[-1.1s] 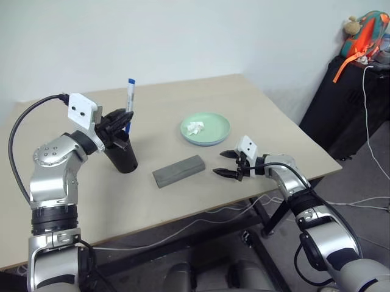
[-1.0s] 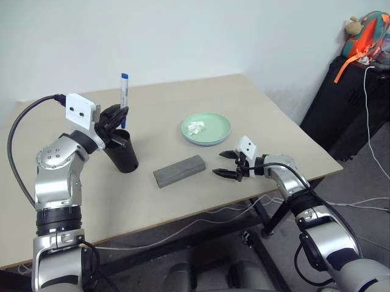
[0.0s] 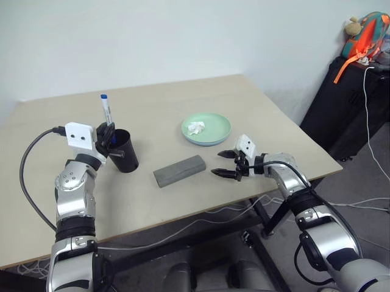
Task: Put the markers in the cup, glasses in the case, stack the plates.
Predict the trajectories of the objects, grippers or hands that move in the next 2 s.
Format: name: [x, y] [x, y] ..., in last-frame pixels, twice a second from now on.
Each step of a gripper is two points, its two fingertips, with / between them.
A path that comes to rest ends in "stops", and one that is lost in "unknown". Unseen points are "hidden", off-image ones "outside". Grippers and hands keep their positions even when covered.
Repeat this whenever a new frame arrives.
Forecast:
white marker with blue cap: [109, 119] [116, 134] [124, 152] stops
left gripper: [106, 123]/[113, 123] [107, 122]/[118, 124] [108, 121]/[125, 125] [122, 127]/[136, 134] [131, 161]/[143, 167]
right gripper: [218, 154]/[211, 171] [216, 151]/[210, 168] [215, 150]/[209, 167] [219, 148]/[213, 164] [236, 155]/[229, 171]

